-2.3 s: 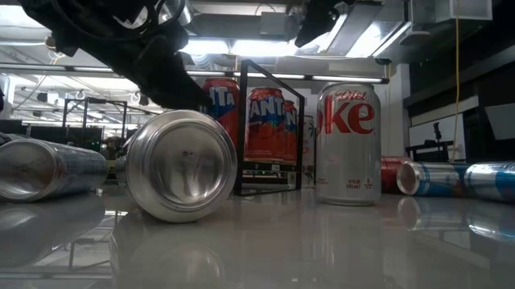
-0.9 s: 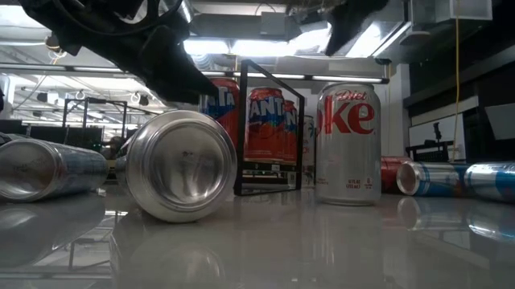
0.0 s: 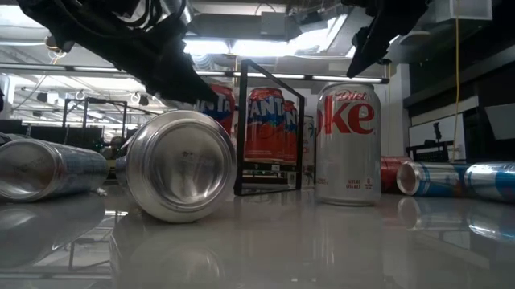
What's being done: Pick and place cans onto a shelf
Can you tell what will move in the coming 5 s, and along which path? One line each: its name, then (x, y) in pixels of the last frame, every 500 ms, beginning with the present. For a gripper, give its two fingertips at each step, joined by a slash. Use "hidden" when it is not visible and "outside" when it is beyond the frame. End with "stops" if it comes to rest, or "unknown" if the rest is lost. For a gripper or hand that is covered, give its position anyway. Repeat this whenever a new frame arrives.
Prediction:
red Fanta can: (214, 120) (216, 119) (227, 124) (234, 127) stops
robot's left gripper: (206, 101)/(216, 98) (206, 101)/(220, 94) (217, 107)/(232, 100) (226, 113)/(241, 105) (226, 114)/(241, 106) (225, 113)/(242, 106) (224, 112)/(244, 102) (223, 82)/(240, 69) (212, 53)/(229, 40) (209, 57)/(227, 45) (209, 58)/(227, 46)
robot's right gripper: (364, 56)/(348, 77) (355, 49)/(341, 71) (355, 49)/(341, 71) (355, 49)/(341, 71) (355, 49)/(341, 71) (355, 49)/(341, 72) (355, 49)/(341, 72) (350, 60)/(338, 73) (321, 79)/(319, 84) (304, 102)/(306, 106) (301, 118)/(302, 122)

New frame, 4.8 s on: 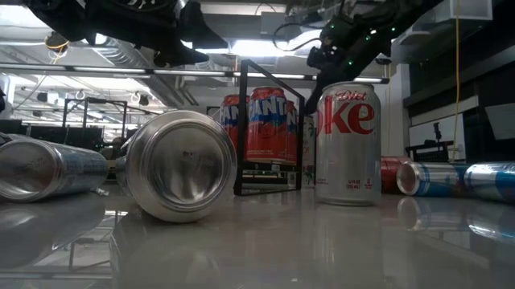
white Celsius Peach Vibe can: (304, 152) (304, 152) (304, 152) (304, 152) (295, 130) (283, 103) (271, 76) (244, 64) (218, 52) (213, 62) (223, 87)
robot's left gripper: (209, 58)/(227, 46) (209, 58)/(227, 46) (210, 58)/(227, 46) (209, 63)/(226, 53) (209, 64)/(226, 54) (209, 64)/(226, 54) (209, 63)/(226, 53) (195, 39)/(208, 27) (174, 32)/(175, 12) (177, 48)/(174, 28) (185, 60)/(184, 44)
robot's right gripper: (302, 111)/(303, 115) (301, 130)/(303, 132) (298, 129)/(301, 130) (294, 133)/(296, 135) (292, 136)/(293, 137) (286, 116)/(289, 116) (268, 53)/(272, 56) (243, 5)/(246, 15) outside/(212, 9) (208, 43)/(211, 54) (214, 56)/(216, 66)

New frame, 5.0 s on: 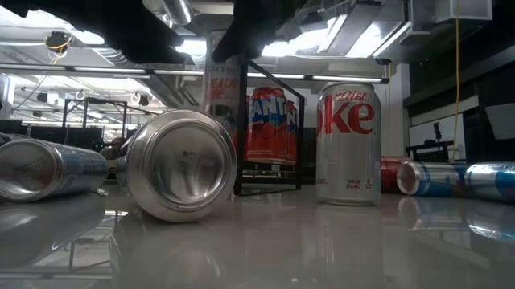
white Celsius Peach Vibe can: (223, 87) (226, 95) (228, 98) (228, 98) (228, 98) (228, 98) (227, 96) (224, 92) (222, 88) (218, 72) (213, 56)
robot's left gripper: (185, 60)/(184, 44) (186, 59)/(185, 41) (191, 64)/(192, 46) (209, 96)/(217, 86) (217, 102)/(229, 93) (222, 98)/(231, 88) (224, 97)/(230, 90) (221, 89)/(227, 82) (218, 87)/(224, 79) (219, 81)/(225, 72) (209, 41)/(213, 30)
robot's right gripper: (214, 56)/(216, 66) (218, 70)/(219, 78) (217, 70)/(219, 78) (218, 70)/(219, 79) (218, 70)/(219, 79) (218, 70)/(219, 79) (218, 70)/(219, 78) (215, 65)/(218, 75) (211, 62)/(217, 73) (211, 50)/(218, 63) (214, 12)/(220, 26)

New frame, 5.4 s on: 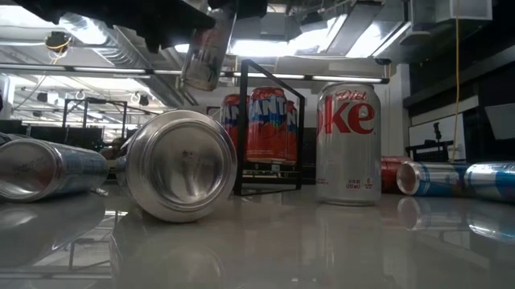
white Celsius Peach Vibe can: (209, 43) (206, 51) (203, 60) (207, 77) (212, 95) (216, 105) (220, 113) (222, 117) (223, 112) (224, 108) (224, 107)
robot's left gripper: (208, 37)/(212, 26) (204, 55)/(208, 44) (202, 59)/(207, 49) (200, 72)/(208, 67) (205, 92)/(211, 87) (216, 111)/(222, 106) (217, 113)/(223, 108) (219, 111)/(225, 106) (222, 104)/(227, 98) (224, 98)/(229, 93) (223, 99)/(229, 94)
robot's right gripper: (211, 5)/(217, 21) (205, 26)/(211, 40) (213, 34)/(223, 46) (237, 33)/(241, 39) (247, 52)/(252, 60) (246, 55)/(249, 62) (234, 78)/(234, 78) (228, 78)/(227, 81) (227, 83)/(226, 85) stops

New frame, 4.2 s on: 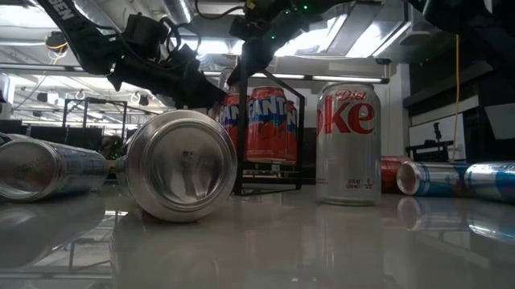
white Celsius Peach Vibe can: (224, 108) (224, 107) (224, 107) (225, 111) (226, 118) (227, 119) (227, 119) (228, 122) (229, 124) stops
robot's left gripper: (223, 103)/(228, 97) (224, 99)/(229, 94) (222, 101)/(229, 95) (217, 110)/(225, 105) (217, 112)/(225, 107) (215, 111)/(223, 107) (198, 113)/(208, 111) stops
robot's right gripper: (227, 83)/(226, 85) (227, 83)/(226, 85) (226, 82)/(226, 84) (223, 92)/(224, 94) (225, 97)/(227, 99) (225, 97)/(227, 99) (224, 97)/(226, 99) (223, 100)/(226, 102) stops

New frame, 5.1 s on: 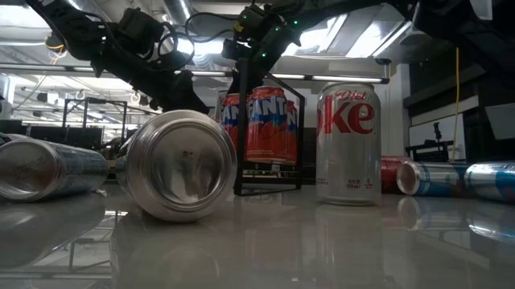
robot's left gripper: (198, 115)/(208, 112) (198, 115)/(208, 111) (198, 115)/(208, 111) (198, 115)/(208, 111) (198, 115)/(208, 111) (197, 111)/(207, 105) (158, 110)/(172, 97) (119, 132)/(139, 115) (85, 134)/(115, 116) (90, 134)/(119, 116) (92, 137)/(120, 120)
robot's right gripper: (223, 104)/(225, 106) (223, 104)/(225, 105) (223, 104)/(225, 105) (223, 103)/(226, 104) (221, 74)/(225, 77) (257, 61)/(254, 69) (278, 58)/(271, 74) (305, 65)/(300, 82) (332, 83)/(323, 95) (351, 107)/(341, 118) (348, 108)/(338, 119)

